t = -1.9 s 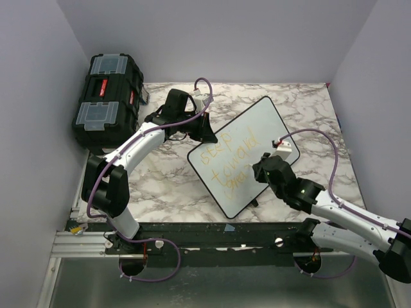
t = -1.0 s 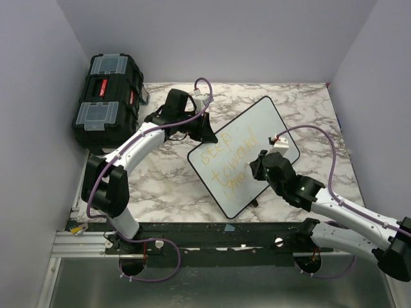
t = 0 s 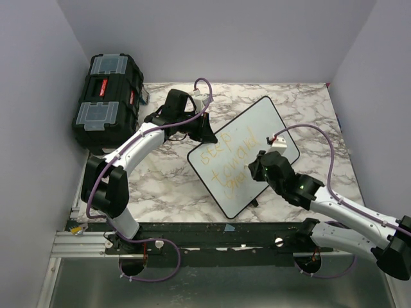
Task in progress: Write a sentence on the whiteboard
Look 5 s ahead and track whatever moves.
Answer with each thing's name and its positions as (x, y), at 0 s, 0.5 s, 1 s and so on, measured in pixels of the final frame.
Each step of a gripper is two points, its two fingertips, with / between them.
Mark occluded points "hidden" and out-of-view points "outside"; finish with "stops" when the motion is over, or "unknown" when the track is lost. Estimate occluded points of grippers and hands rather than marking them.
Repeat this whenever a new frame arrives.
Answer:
white marker with yellow ink: (256, 168) (259, 173) (262, 174) (266, 166) (271, 163) (266, 166) (262, 166) (264, 167) (265, 168) (264, 166) (263, 163)
robot's right gripper: (251, 165)/(252, 165) (254, 172)/(255, 172) (258, 171)/(259, 171) (261, 161)/(262, 161) (268, 157)/(269, 158) (261, 163)/(262, 164) (258, 162)/(259, 163) (260, 165)/(261, 165) (261, 167)/(262, 167) (259, 164)/(261, 164) (259, 159)/(260, 159)

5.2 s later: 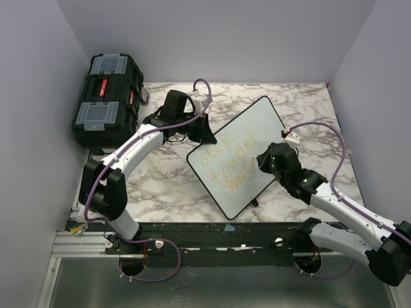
white marker with yellow ink: (263, 161) (266, 164) (270, 169) (270, 167) (268, 165) (269, 164) (270, 163) (269, 159) (267, 158) (269, 162) (274, 166)
robot's right gripper: (259, 157)/(261, 157) (263, 161)/(264, 161) (265, 166)/(267, 167) (266, 163)/(267, 163) (264, 161)/(266, 161) (265, 159)/(266, 159) (267, 158)/(268, 158) (266, 153)/(267, 153) (262, 154)/(263, 154) (264, 160)/(265, 160) (270, 163)/(272, 163)

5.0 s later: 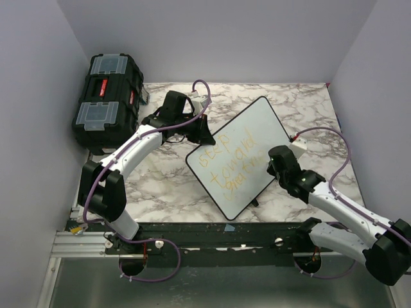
white marker with yellow ink: (274, 166) (277, 156) (282, 151) (279, 151) (278, 150) (278, 150) (279, 153) (279, 156) (279, 158) (284, 152) (287, 146)
robot's right gripper: (270, 163)/(272, 163) (276, 148)/(278, 148) (278, 148)/(279, 149) (276, 147)/(277, 148) (275, 146)/(277, 147) (273, 147)/(274, 148) (273, 152)/(275, 152) (278, 152)/(279, 153) (278, 156)/(279, 156) (276, 153)/(277, 153) (282, 140)/(283, 141)

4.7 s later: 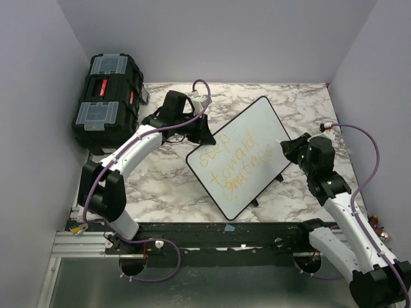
robot's right gripper: (284, 143)/(285, 143) (281, 141)/(282, 141) (283, 140)/(284, 141) (282, 139)/(283, 139) (280, 140)/(281, 140) (278, 139)/(279, 140) (278, 144)/(279, 145) (280, 145)/(281, 146) (283, 148)/(284, 148) (282, 149)/(283, 150) (276, 147)/(277, 147)

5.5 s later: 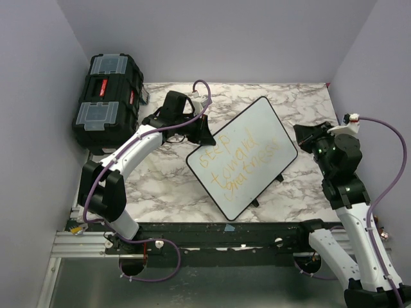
white marker with yellow ink: (301, 132) (301, 136) (302, 138) (302, 139) (301, 139) (303, 137) (308, 134) (319, 127) (326, 123) stops
robot's left gripper: (214, 142)/(215, 142) (214, 142)/(215, 143) (214, 142)/(215, 143) (213, 143)/(216, 144) (212, 146)/(218, 149) (207, 139)/(218, 144) (202, 127)/(216, 136) (249, 167)/(256, 175) (273, 191)/(276, 197) (275, 196)/(276, 198) (271, 186)/(272, 187)
robot's right gripper: (296, 126)/(297, 127) (297, 131)/(298, 132) (298, 132)/(299, 133) (298, 133)/(299, 133) (298, 133)/(299, 133) (297, 133)/(298, 134) (300, 132)/(301, 133) (317, 117)/(318, 118) (325, 116)/(326, 116) stops

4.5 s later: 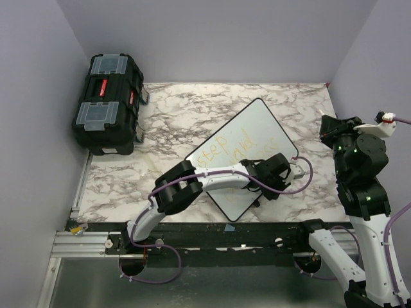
whiteboard: (241, 160) (241, 158) (232, 152) (223, 150) (215, 149) stops
yellow marker cap: hidden hidden (263, 177) (263, 177) (263, 177) hidden hidden hidden (265, 184) (264, 189) (263, 194)
robot's left gripper: (275, 196)/(276, 198) (271, 186)/(272, 187) (264, 172)/(265, 173) (256, 168)/(257, 169) (250, 166)/(256, 173) (249, 173)/(254, 185) (254, 173)/(255, 187) (263, 172)/(262, 185) (261, 178)/(261, 183) (257, 185)/(257, 190) (259, 180)/(259, 190)

